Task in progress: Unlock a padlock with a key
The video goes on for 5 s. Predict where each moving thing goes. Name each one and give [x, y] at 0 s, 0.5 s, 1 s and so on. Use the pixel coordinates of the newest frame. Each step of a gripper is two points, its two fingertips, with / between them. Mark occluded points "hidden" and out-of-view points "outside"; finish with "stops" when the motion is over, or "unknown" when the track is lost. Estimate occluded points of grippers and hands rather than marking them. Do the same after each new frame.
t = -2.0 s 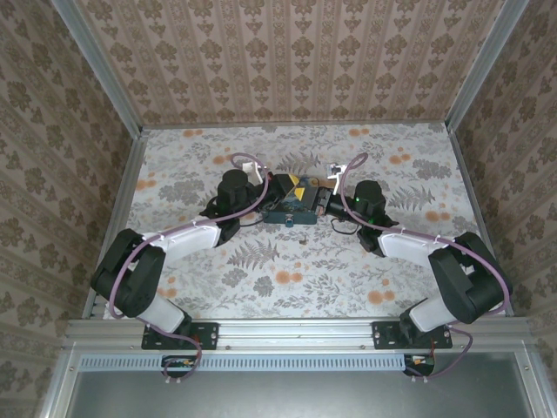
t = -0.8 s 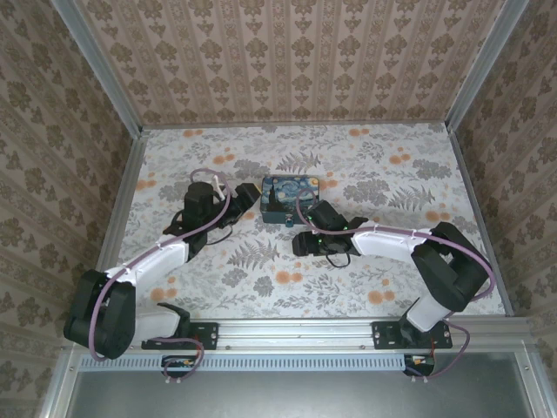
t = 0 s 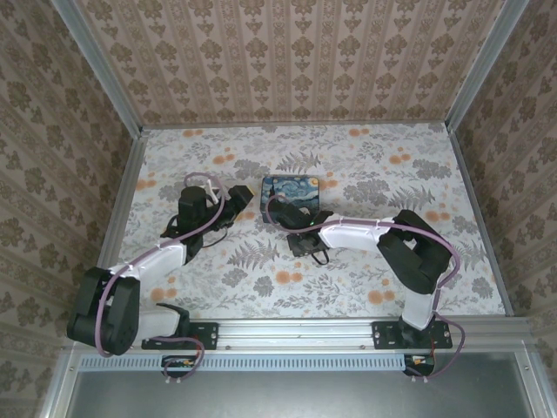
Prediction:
robot's left gripper: [243, 205]/[253, 190] [244, 205]/[253, 191] [261, 210]/[272, 196] [281, 214]/[288, 197] [297, 207]/[298, 190] [297, 205]/[297, 191] [297, 204]/[297, 189] [296, 208]/[296, 193] [296, 206]/[296, 194] stops
robot's right gripper: [294, 247]/[304, 244] [300, 250]/[301, 249] [297, 225]/[298, 225] [292, 213]/[292, 213] [287, 207]/[287, 207] [289, 205]/[289, 205] stops

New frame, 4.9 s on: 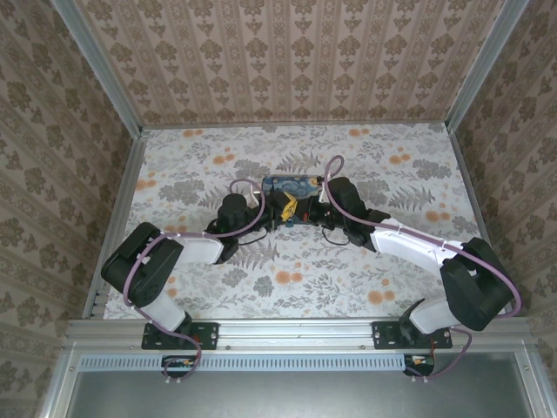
small metal keys on ring: hidden [295, 269] [295, 271] hidden hidden hidden hidden hidden [288, 217] [288, 216] hidden
robot's left gripper: [296, 202]/[296, 197] [296, 202]/[296, 198] [269, 201]/[272, 189] [238, 212]/[246, 198] [236, 214]/[244, 199] [235, 214]/[244, 199] [236, 215]/[245, 200] [259, 222]/[270, 210] [279, 222]/[286, 215] [285, 217]/[289, 213] [289, 216]/[289, 216]
robot's right gripper: [293, 207]/[293, 207] [293, 208]/[294, 208] [292, 238]/[306, 238] [286, 269]/[298, 260] [286, 278]/[295, 266] [288, 275]/[290, 272] [290, 267]/[290, 266] [287, 245]/[287, 245] [281, 231]/[282, 231] [281, 228]/[281, 227] [283, 227]/[284, 227]

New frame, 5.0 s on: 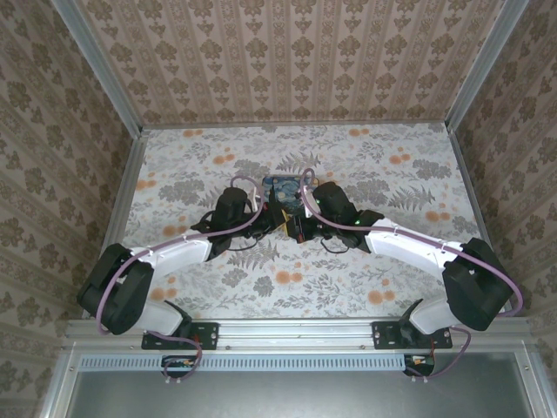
robot's left gripper: [289, 216]/[289, 216] [289, 214]/[289, 214] [293, 201]/[293, 201] [296, 200]/[296, 200] [288, 203]/[297, 193] [277, 210]/[288, 197] [286, 222]/[295, 211] [289, 218]/[293, 213] [291, 215]/[291, 215] [288, 204]/[288, 204] [285, 174]/[285, 174]
robot's right gripper: [283, 227]/[284, 227] [294, 220]/[304, 219] [288, 214]/[296, 214] [287, 215]/[290, 215] [295, 216]/[295, 216] [294, 225]/[295, 224] [287, 224]/[288, 223] [286, 224]/[287, 224] [284, 224]/[285, 224] [288, 219]/[303, 205] [296, 197]/[306, 197]

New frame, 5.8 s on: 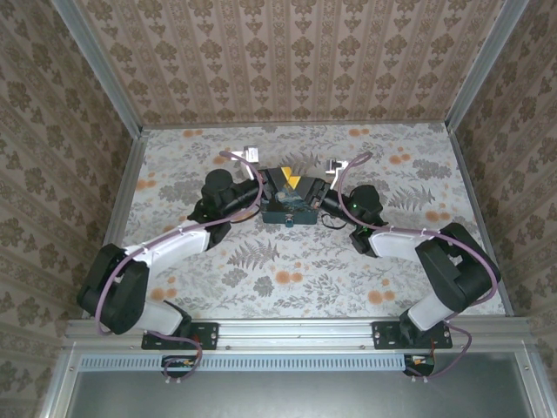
robot's left gripper: [290, 168]/[290, 168] [291, 168]/[291, 168] [290, 168]/[290, 168] [293, 170]/[293, 170] [290, 169]/[292, 168] [263, 198]/[278, 195] [278, 236]/[295, 239] [283, 226]/[298, 230] [290, 218]/[304, 222] [293, 215]/[304, 217] [293, 214]/[303, 213]
robot's right gripper: [289, 179]/[290, 181] [287, 183]/[288, 183] [286, 185]/[286, 186] [285, 186]/[286, 187] [287, 187]/[287, 187] [304, 187]/[304, 187] [299, 187]/[300, 187] stops

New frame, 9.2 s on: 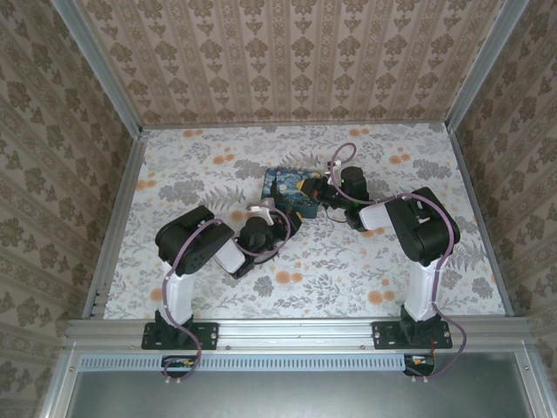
robot's right gripper: [296, 185]/[296, 185] [296, 185]/[296, 185] [296, 185]/[296, 185] [296, 184]/[296, 185] [304, 215]/[305, 215] [309, 236]/[309, 236] [307, 228]/[308, 228] [306, 225]/[306, 225] stops

